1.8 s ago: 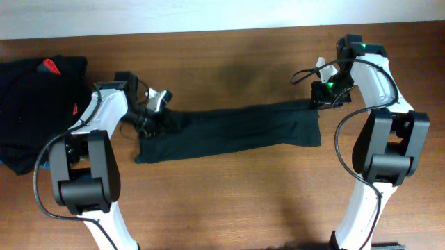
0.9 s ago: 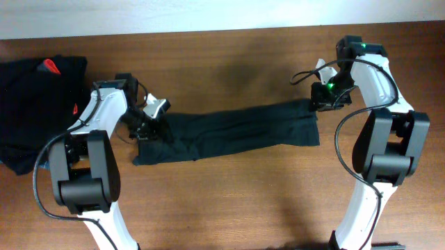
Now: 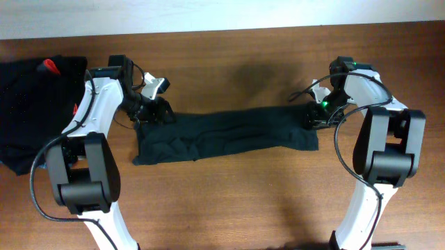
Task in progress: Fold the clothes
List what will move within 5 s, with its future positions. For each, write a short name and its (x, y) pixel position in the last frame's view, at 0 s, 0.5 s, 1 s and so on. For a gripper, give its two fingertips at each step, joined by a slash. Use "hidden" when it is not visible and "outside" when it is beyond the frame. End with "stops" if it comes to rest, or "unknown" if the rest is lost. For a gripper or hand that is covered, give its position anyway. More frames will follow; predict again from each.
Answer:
dark green garment: (227, 134) (229, 134) (229, 134) (229, 134) (252, 131) (259, 131) (247, 134) stops
robot's left gripper: (167, 120)/(176, 120) (161, 125)/(173, 125) (160, 125)/(173, 125) (160, 125)/(173, 125) (160, 126)/(173, 125) (160, 126)/(173, 125) (160, 126)/(173, 125) (160, 126)/(173, 125) (164, 129)/(183, 128) (184, 143)/(202, 143) (183, 140)/(203, 138)
robot's right gripper: (306, 128)/(314, 128) (309, 125)/(320, 125) (310, 125)/(330, 130) (302, 124)/(316, 126) (312, 127)/(313, 127) (343, 110)/(343, 110) (273, 119)/(274, 119) (257, 125)/(271, 121) (279, 118)/(294, 116) stops

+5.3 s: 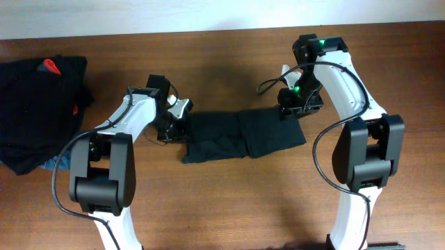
dark green garment: (243, 135) (197, 133) (196, 133) (196, 136) (170, 136) (163, 134) (181, 135) (181, 135) (183, 137) (155, 107) (74, 70)
robot's left gripper: (193, 140)/(194, 139) (150, 129)/(152, 128) (129, 135)/(156, 127) (159, 132)/(160, 131) (126, 129)/(126, 128) (163, 126)/(163, 126) (189, 130)/(205, 135) (153, 121)/(178, 122) (165, 136)/(180, 134) (156, 117)/(158, 117) (55, 66)/(58, 65)

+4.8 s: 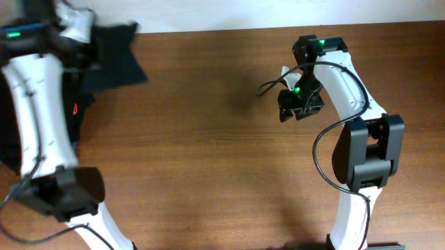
dark green garment: (110, 58) (21, 87) (22, 72) (26, 89) (27, 107) stops
robot's left gripper: (99, 62)/(102, 62) (5, 92)/(8, 91) (6, 75)/(8, 74) (20, 95)/(21, 93) outside/(20, 117) outside/(3, 112) (53, 68)/(96, 60) (92, 57)/(134, 59) (99, 75)/(139, 76) (100, 112)/(141, 115) (103, 168)/(145, 172)
robot's right gripper: (282, 121)/(297, 119) (282, 121)/(297, 119) (282, 122)/(297, 120) (282, 122)/(297, 120) (282, 122)/(297, 120) (281, 119)/(296, 117) (271, 70)/(299, 64) (277, 63)/(308, 57) (322, 61)/(364, 54) (321, 135)/(362, 130) (324, 162)/(366, 157)

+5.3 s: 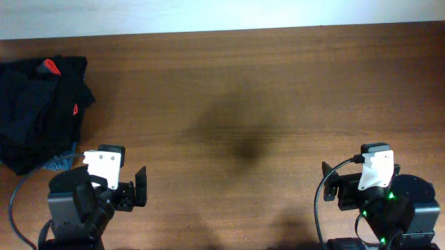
robot's left gripper: (103, 168)/(145, 172) (103, 169)/(145, 172) (103, 169)/(145, 172) (103, 169)/(145, 172) (103, 169)/(145, 173) (114, 162)/(153, 166) stops
robot's right gripper: (324, 163)/(365, 158) (320, 176)/(360, 170) (308, 152)/(345, 146) stops

